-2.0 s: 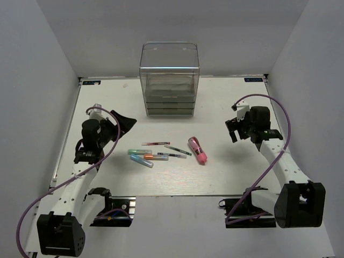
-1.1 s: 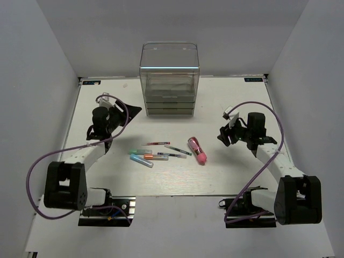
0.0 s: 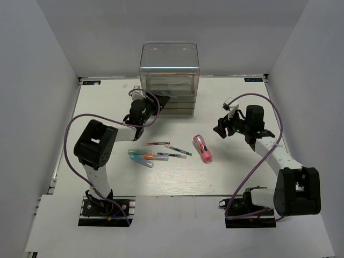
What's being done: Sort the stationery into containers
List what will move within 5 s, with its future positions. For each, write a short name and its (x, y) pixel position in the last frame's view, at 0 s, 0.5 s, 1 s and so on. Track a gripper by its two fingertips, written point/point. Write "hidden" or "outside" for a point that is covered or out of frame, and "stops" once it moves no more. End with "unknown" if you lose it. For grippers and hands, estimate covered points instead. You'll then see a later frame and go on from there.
pink-capped tube of pencils: (203, 149) (201, 149) (198, 150) (198, 150) (201, 149) (202, 149) (199, 149) (198, 150) (198, 149) (197, 128) (190, 101)
robot's left gripper: (165, 102)/(169, 97) (166, 98)/(168, 95) (166, 97)/(166, 96) (165, 96)/(166, 95) (166, 92)/(166, 92) stops
robot's right gripper: (214, 128)/(221, 121) (214, 128)/(221, 121) (212, 130)/(218, 123) (201, 141)/(208, 128) (198, 147)/(206, 136) (194, 140)/(203, 132) (198, 147)/(207, 140) (198, 158)/(205, 151) (198, 158)/(204, 153) (198, 134)/(203, 127) (193, 106)/(197, 98)

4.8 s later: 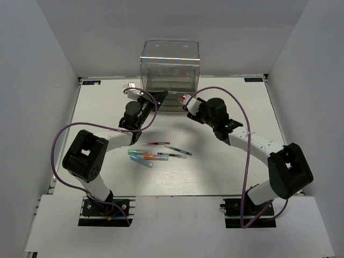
pink-capped tube of pencils: (193, 105) (185, 92) (182, 90) (181, 87) (182, 88) (181, 86) (183, 85) (183, 84) (178, 84) stops
robot's left gripper: (166, 92)/(167, 91) (167, 90)/(168, 89) (168, 88)/(169, 87) (169, 87)/(169, 86) (169, 87)/(169, 86) (169, 86)/(169, 85) (169, 86)/(169, 85) (169, 86)/(169, 85) (169, 85)/(169, 85) (169, 87)/(169, 86) (169, 105)/(171, 101)
robot's right gripper: (195, 112)/(199, 104) (188, 99)/(192, 91) (186, 97)/(188, 89) (186, 91)/(187, 84) (187, 91)/(186, 85) (186, 87)/(183, 82) (190, 87)/(186, 81) (191, 87)/(185, 78) (190, 97)/(184, 87) (190, 112)/(189, 109) (193, 133)/(196, 123)

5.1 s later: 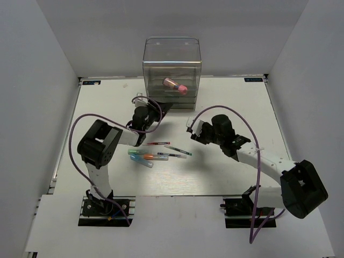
pink-capped tube of pencils: (175, 86) (175, 86) (177, 83) (181, 78) (183, 78) (180, 80) (180, 80) (182, 79) stops
green pen: (178, 150) (178, 150) (178, 150) (178, 150) (178, 150) (178, 150) (178, 150) (177, 152) (176, 153) (177, 141) (177, 125)
robot's left gripper: (169, 108)/(172, 104) (171, 104)/(173, 100) (172, 98)/(173, 96) (172, 98)/(172, 97) (171, 107)/(171, 107) (169, 119)/(173, 113) (159, 133)/(166, 126) (148, 140)/(158, 129) (142, 139)/(153, 129) (140, 143)/(151, 132) (145, 145)/(153, 132)
robot's right gripper: (194, 135)/(196, 128) (195, 138)/(197, 132) (195, 139)/(198, 134) (196, 140)/(199, 134) (193, 144)/(198, 134) (190, 153)/(194, 141) (183, 154)/(185, 144) (180, 152)/(183, 145) (180, 153)/(181, 147) (179, 150)/(179, 150) (181, 128)/(181, 128)

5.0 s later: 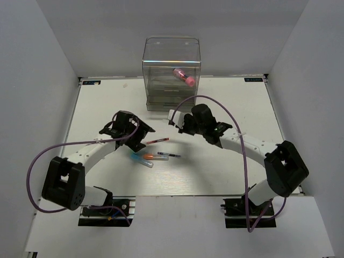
green pen: (177, 124) (173, 105) (174, 105) (174, 107) stops
red pen: (155, 141) (155, 141) (155, 141) (156, 142) (157, 138) (159, 121) (164, 103) (165, 100) stops
robot's left gripper: (145, 145)/(154, 131) (151, 142)/(158, 128) (152, 145)/(160, 132) (155, 145)/(160, 137) (157, 141)/(157, 141) (159, 117)/(159, 117) (163, 102)/(163, 102) (164, 101)/(164, 99) (164, 104)/(165, 98) (148, 108)/(152, 97) (128, 142)/(135, 127)
robot's right gripper: (180, 124)/(180, 124) (175, 101)/(175, 101) (176, 101)/(177, 94) (180, 104)/(183, 96) (186, 119)/(192, 109) (193, 131)/(197, 122) (197, 143)/(201, 135) (197, 147)/(201, 138) (192, 162)/(193, 150) (185, 162)/(184, 151) (180, 160)/(179, 154)

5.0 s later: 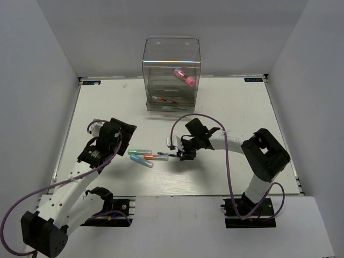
green pen: (175, 108) (175, 108) (175, 108) (175, 108) (175, 108) (175, 108) hidden hidden hidden (175, 97) (175, 97)
dark blue pen: (172, 155) (172, 137) (173, 108) (173, 98) (176, 104) hidden hidden hidden hidden hidden hidden
orange highlighter: (156, 157) (153, 171) (152, 174) stops
robot's left gripper: (128, 142)/(135, 127) (129, 151)/(136, 135) (130, 157)/(137, 141) (132, 156)/(138, 141) (137, 152)/(143, 138) (139, 151)/(145, 138) (146, 138)/(154, 126) (158, 121)/(162, 113) (162, 109)/(165, 104) (167, 104)/(168, 101) (169, 102)/(170, 99)
robot's right gripper: (180, 160)/(179, 154) (182, 149)/(182, 149) (180, 110)/(180, 110) (179, 98)/(180, 96) (178, 104)/(178, 104) (177, 116)/(177, 116) (180, 102)/(180, 102) (180, 101)/(180, 101) (180, 98)/(180, 98) (188, 112)/(188, 112) (191, 116)/(191, 116)

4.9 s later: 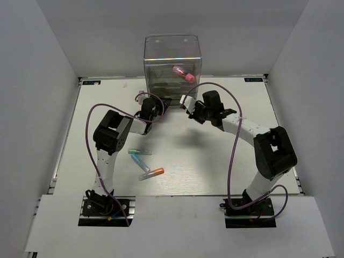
green highlighter: (140, 152) (140, 152) (140, 152) (140, 152) (140, 152) (140, 152) (140, 152) (142, 152) (160, 114) (173, 98) hidden
robot's left gripper: (169, 102)/(170, 99) (169, 100)/(169, 100) (169, 109)/(169, 109) (168, 114)/(172, 109) (144, 126)/(155, 114) (118, 148)/(128, 135) (111, 166)/(118, 152) (117, 169)/(124, 155) (129, 170)/(136, 158) (135, 173)/(142, 161) (135, 175)/(142, 162)
robot's right gripper: (191, 115)/(191, 115) (192, 116)/(192, 116) (190, 118)/(191, 117) (187, 128)/(189, 121) (175, 153)/(172, 140) (156, 158)/(154, 144) (147, 160)/(146, 151) (151, 153)/(151, 149) (168, 119)/(169, 114) (182, 98)/(183, 94) (183, 105)/(183, 101)

